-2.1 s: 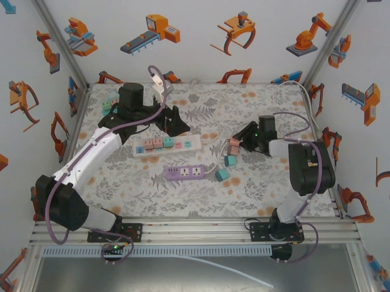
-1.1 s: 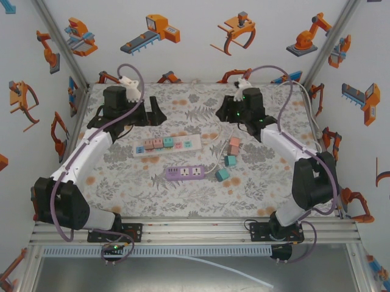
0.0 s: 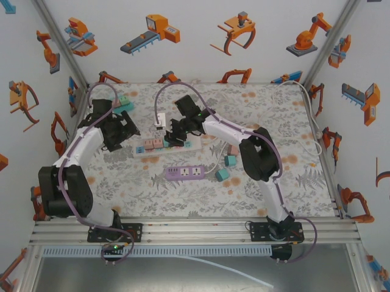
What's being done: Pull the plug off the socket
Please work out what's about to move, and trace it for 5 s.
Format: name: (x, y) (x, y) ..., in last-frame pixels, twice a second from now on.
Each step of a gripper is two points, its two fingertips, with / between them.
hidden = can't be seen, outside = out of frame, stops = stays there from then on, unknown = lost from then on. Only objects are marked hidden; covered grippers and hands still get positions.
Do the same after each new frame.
teal plug adapter: (168, 142) (168, 142) (167, 142) (166, 141) (167, 142) (167, 143) (168, 139) (170, 131) (203, 119) (227, 120) (237, 128)
robot's left gripper: (117, 137)/(132, 126) (123, 143)/(134, 136) (127, 146)/(134, 141) (126, 146)/(134, 141) (127, 145)/(134, 141) (128, 146)/(136, 142) (128, 147)/(136, 143) (125, 139)/(134, 135) (159, 116)/(170, 119) (186, 121)/(196, 136) (187, 120)/(196, 136)
robot's right gripper: (162, 143)/(162, 133) (160, 141)/(160, 136) (160, 141)/(160, 136) (159, 140)/(159, 135) (159, 142)/(159, 137) (159, 142)/(159, 137) (159, 140)/(159, 134) (161, 127)/(163, 122) (202, 100)/(207, 100) (247, 113)/(251, 117) (248, 118)/(250, 123)

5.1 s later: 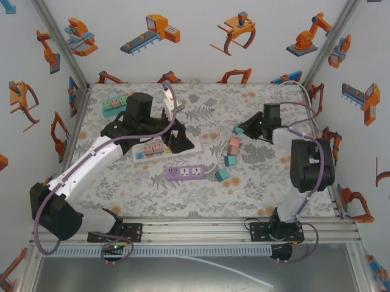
robot's left gripper: (186, 120)/(196, 136) (188, 120)/(198, 136) (187, 119)/(197, 135) (173, 113)/(188, 126) (130, 115)/(147, 110) (114, 139)/(129, 128) (122, 148)/(130, 142) (125, 154)/(133, 148) (127, 157)/(134, 152) stops
robot's right gripper: (247, 120)/(250, 125) (244, 123)/(248, 130) (245, 127)/(250, 134) (232, 101)/(240, 104) (177, 118)/(183, 108) (152, 143)/(151, 130) (151, 150)/(150, 142) stops

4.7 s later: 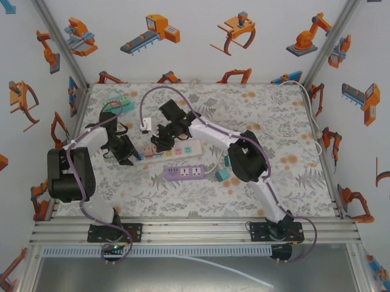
pink plug adapter: (157, 148) (158, 149) (158, 149) (160, 145) (166, 134) (171, 122) (196, 116) (243, 123) (245, 125) (243, 125) (244, 130)
robot's left gripper: (128, 157)/(134, 152) (128, 157)/(134, 152) (128, 157)/(135, 153) (128, 157)/(135, 153) (128, 157)/(135, 152) (121, 134)/(128, 129) (142, 103)/(151, 102) (172, 104)/(185, 118) (182, 105)/(193, 123) stops
robot's right gripper: (150, 148)/(150, 142) (151, 149)/(150, 143) (151, 149)/(150, 143) (151, 148)/(150, 141) (149, 142)/(149, 136) (153, 118)/(157, 113) (199, 99)/(204, 99) (254, 114)/(258, 119) (254, 116)/(257, 121) (252, 116)/(254, 121) (252, 121)/(256, 128)

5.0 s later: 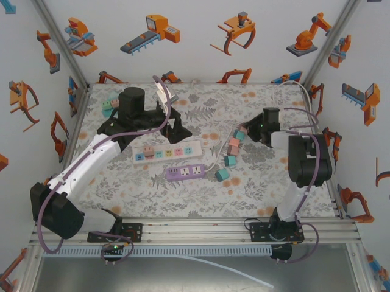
pink plug adapter: (148, 151) (148, 151) (148, 151) (148, 151) (148, 151) (148, 151) (148, 151) (146, 148) (144, 147) (158, 123) (200, 106)
robot's left gripper: (182, 107)/(193, 125) (179, 106)/(191, 123) (158, 97)/(176, 107) (110, 118)/(128, 107) (109, 148)/(126, 133) (119, 154)/(128, 145) (126, 157)/(132, 151) (126, 157)/(132, 151) (126, 157)/(132, 152) (127, 138)/(133, 133) (164, 111)/(171, 111)
robot's right gripper: (252, 121)/(256, 128) (254, 114)/(261, 124) (215, 82)/(227, 82) (153, 123)/(158, 109) (142, 146)/(142, 133) (139, 152)/(140, 145) (138, 151)/(139, 146) (138, 150)/(138, 145) (134, 149)/(134, 143) (141, 122)/(143, 115) (197, 92)/(202, 92)

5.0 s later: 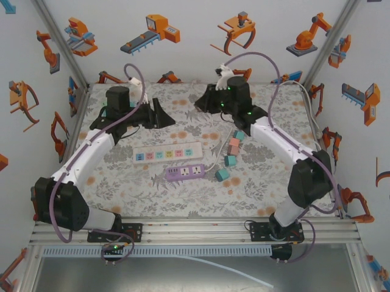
pink plug adapter: (200, 106) (249, 125) (258, 132) (257, 134) (258, 135) (258, 135) (258, 135) (258, 135) (258, 135) (258, 135) hidden
teal power strip: (117, 106) (117, 106) (117, 106) (117, 106) hidden (117, 106) (117, 106) (139, 117) (167, 131) (175, 135) (179, 136)
green plug adapter: hidden hidden (124, 100) (124, 100) hidden (124, 100) (124, 100) (147, 110) (174, 123) (184, 128) (188, 130)
robot's left gripper: (165, 110)/(172, 111) (186, 110)/(193, 121) (190, 111)/(197, 125) (183, 108)/(195, 121) (156, 92)/(175, 95) (91, 93)/(107, 79) (93, 95)/(108, 84) (116, 104)/(124, 98) (153, 124)/(162, 120) (167, 124)/(176, 124) (167, 121)/(179, 121)
robot's right gripper: (198, 93)/(204, 92) (255, 113)/(260, 117) (266, 124)/(268, 129) (263, 125)/(266, 132) (270, 117)/(279, 130) (240, 85)/(255, 91) (237, 90)/(252, 95) (228, 87)/(244, 90) (233, 99)/(250, 101) (224, 107)/(241, 104) (198, 129)/(203, 112)

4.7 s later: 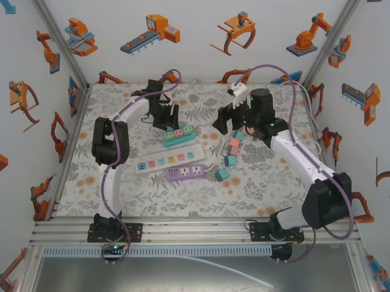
green plug adapter: (188, 130) (188, 130) (187, 130) (185, 132) (185, 132) (184, 131) (183, 132) (182, 132) stops
robot's left gripper: (169, 121)/(179, 121) (165, 120)/(177, 120) (167, 124)/(177, 123) (166, 125)/(175, 123) (167, 125)/(175, 123) (167, 125)/(175, 123) (165, 125)/(174, 124) (163, 126)/(173, 124) (163, 126)/(173, 125) (163, 128)/(173, 127) (164, 131)/(174, 130)
robot's right gripper: (213, 114)/(226, 105) (192, 129)/(193, 115) (182, 126)/(181, 115) (178, 129)/(175, 114) (180, 135)/(177, 122) (180, 133)/(179, 128) (178, 133)/(177, 127) (177, 133)/(176, 127) (176, 132)/(175, 127) (176, 135)/(175, 129) (177, 139)/(176, 133)

